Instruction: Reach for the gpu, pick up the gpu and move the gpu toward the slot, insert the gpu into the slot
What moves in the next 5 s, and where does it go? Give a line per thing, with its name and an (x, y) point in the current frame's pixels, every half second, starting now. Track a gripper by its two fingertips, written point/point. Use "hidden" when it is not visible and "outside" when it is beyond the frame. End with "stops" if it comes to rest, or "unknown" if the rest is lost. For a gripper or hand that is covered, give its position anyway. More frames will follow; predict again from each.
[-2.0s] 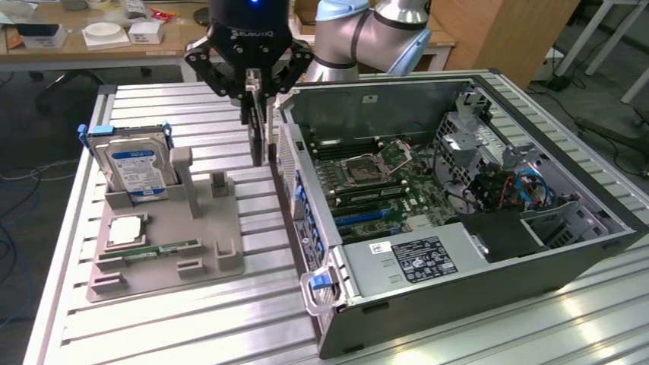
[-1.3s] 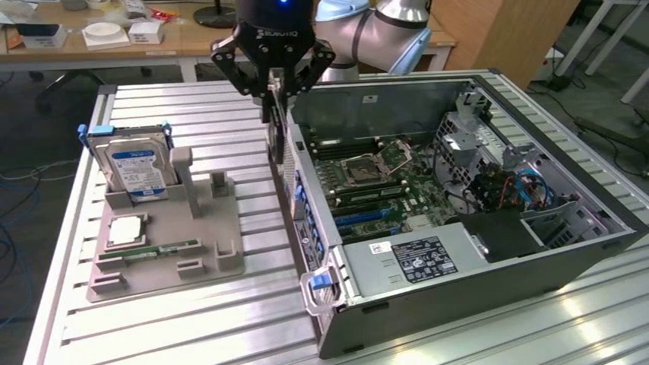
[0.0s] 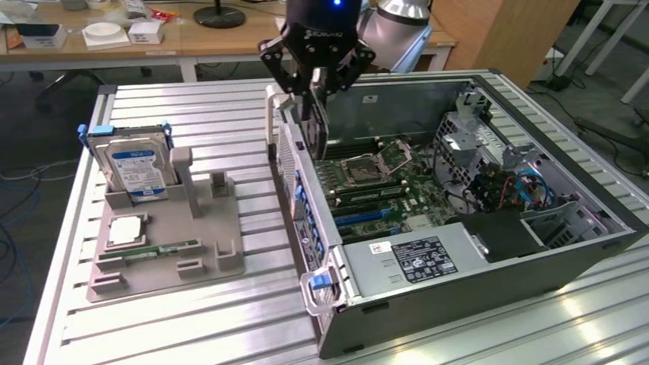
graphics card: (317, 115) (331, 113) (344, 112) (357, 111) (370, 109) (383, 108) (397, 107) (409, 106) (420, 105) stops
gripper: (316, 119)/(304, 120) (329, 118)/(317, 119) (341, 117)/(330, 118) (355, 116)/(343, 117) (369, 115)/(358, 116) (383, 114)/(372, 115) (397, 113)/(386, 114) (410, 113)/(400, 114) (423, 113)/(414, 114) stops

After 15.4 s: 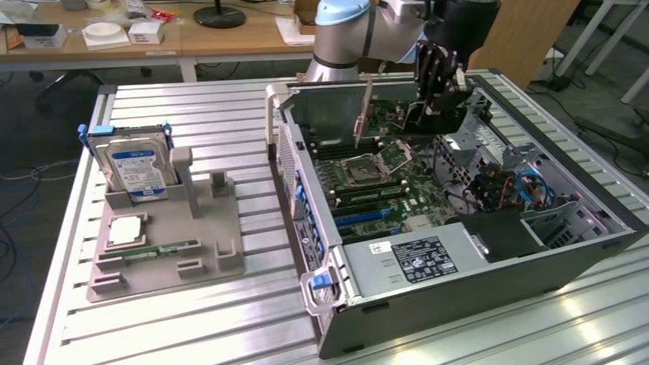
graphics card: (410, 115) (408, 119) (407, 123) (406, 127) (403, 131) (399, 135) (393, 139) (388, 144) (386, 148) (383, 153) (379, 156)
gripper: (419, 119)/(422, 126) (416, 124)/(420, 130) (415, 128)/(419, 135) (414, 132)/(419, 139) (412, 135)/(417, 142) (408, 138)/(413, 145) (401, 141)/(405, 148) (395, 145)/(399, 153) (393, 150)/(397, 158) (391, 154)/(395, 161) (385, 157)/(390, 165)

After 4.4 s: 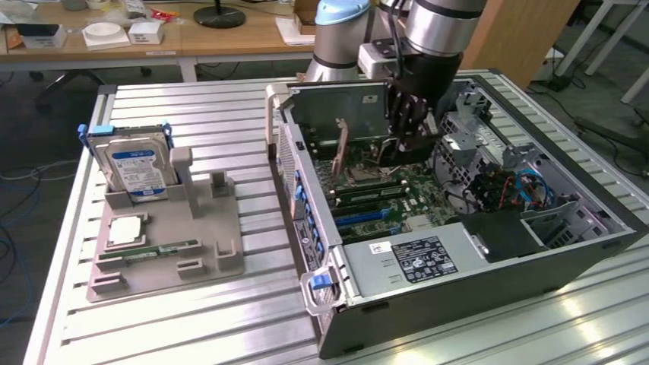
graphics card: (384, 152) (380, 156) (378, 161) (377, 166) (376, 170) (375, 175) (374, 179) (372, 183) (371, 186) (370, 189) (369, 192)
gripper: (391, 153)/(396, 160) (387, 156)/(392, 164) (383, 161)/(387, 168) (386, 167)/(390, 175) (384, 171)/(389, 179) (381, 175)/(386, 183) (383, 180)/(387, 188) (379, 184)/(383, 192) (378, 187)/(382, 195) (376, 191)/(380, 199) (376, 193)/(380, 201)

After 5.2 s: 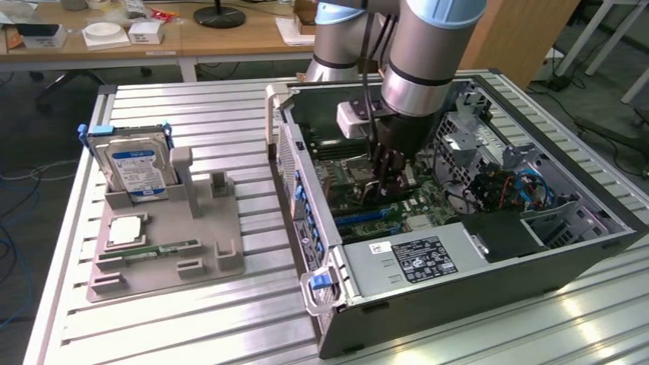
gripper: (375, 193)/(379, 201) (373, 195)/(377, 203) (371, 198)/(375, 206) (370, 199)/(374, 207) (369, 200)/(373, 207) stops

